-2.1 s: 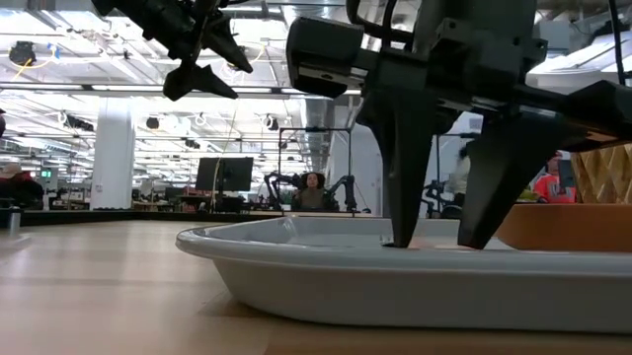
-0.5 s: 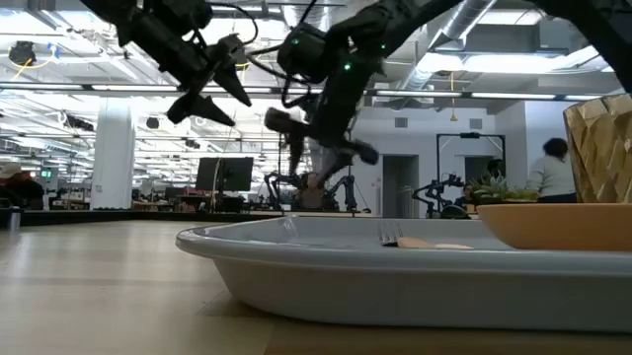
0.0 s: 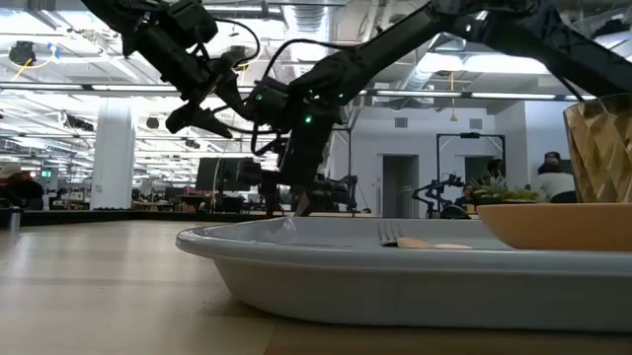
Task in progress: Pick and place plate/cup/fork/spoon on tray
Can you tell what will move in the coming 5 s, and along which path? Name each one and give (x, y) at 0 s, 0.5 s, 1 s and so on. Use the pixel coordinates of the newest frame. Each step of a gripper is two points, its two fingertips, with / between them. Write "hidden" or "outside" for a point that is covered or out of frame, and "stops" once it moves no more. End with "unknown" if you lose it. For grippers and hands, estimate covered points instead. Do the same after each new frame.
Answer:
robot's left gripper: (233, 136)/(249, 120) (233, 136)/(248, 119) (234, 134)/(249, 117) (235, 132)/(249, 115) (235, 132)/(249, 115) (235, 132)/(249, 116) (235, 132)/(249, 116) (234, 133)/(248, 117) (233, 133)/(248, 118) (234, 133)/(248, 116) (230, 112)/(242, 94)
robot's right gripper: (268, 218)/(293, 223) (280, 227)/(292, 229) (286, 227)/(287, 228) (294, 228)/(302, 229) (272, 215)/(294, 216) (262, 213)/(281, 215) (268, 219)/(290, 221) (272, 229)/(294, 230) (287, 235)/(290, 235) (287, 224)/(289, 224) (295, 207)/(298, 207)

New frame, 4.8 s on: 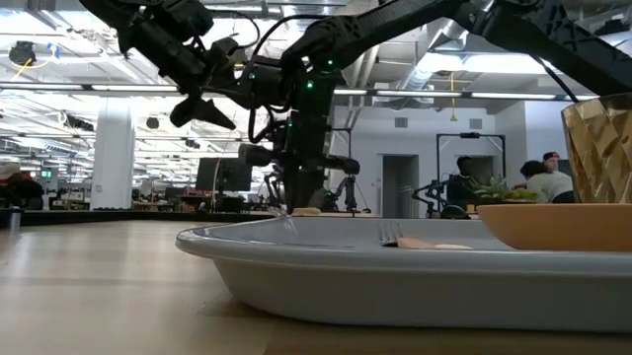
metal spoon with wooden handle: (298, 212) (302, 188) (315, 153) (336, 165) (343, 187) (348, 224) (347, 233) stops
robot's left gripper: (235, 127)/(248, 110) (222, 93)/(233, 74) (226, 81)/(233, 57) (227, 74)/(232, 47) (227, 75)/(233, 47) (227, 75)/(233, 48) (227, 76)/(233, 49) (227, 76)/(233, 49) (229, 73)/(235, 46) (235, 5)/outside outside
robot's right gripper: (290, 211)/(293, 212) (292, 188)/(296, 188) (306, 156)/(315, 157) (325, 173)/(337, 174) (357, 191)/(369, 191) (334, 222)/(347, 223) (341, 233)/(354, 234) (333, 234)/(367, 236) (324, 187)/(358, 191) outside outside

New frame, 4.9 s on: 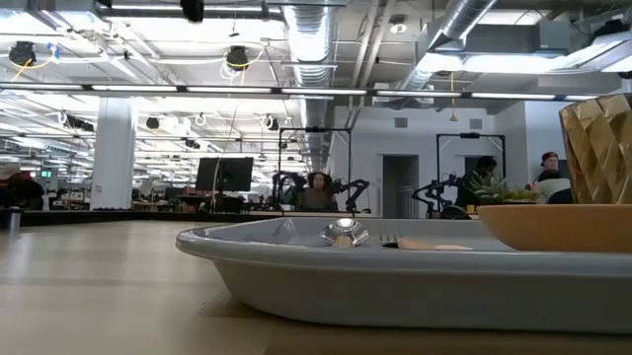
robot's left gripper: outside outside outside outside (214, 14)/outside (187, 40)/(170, 13) (184, 45)/(168, 18) (190, 75)/(181, 48) (191, 90)/(183, 63) (189, 111)/(185, 85) (187, 123)/(184, 99)
robot's right gripper: outside outside outside outside (515, 3)/(505, 18) outside (508, 11)/(502, 24) (502, 23)/(496, 35) (493, 44)/(489, 55) (486, 74)/(482, 84) (485, 84)/(482, 93)

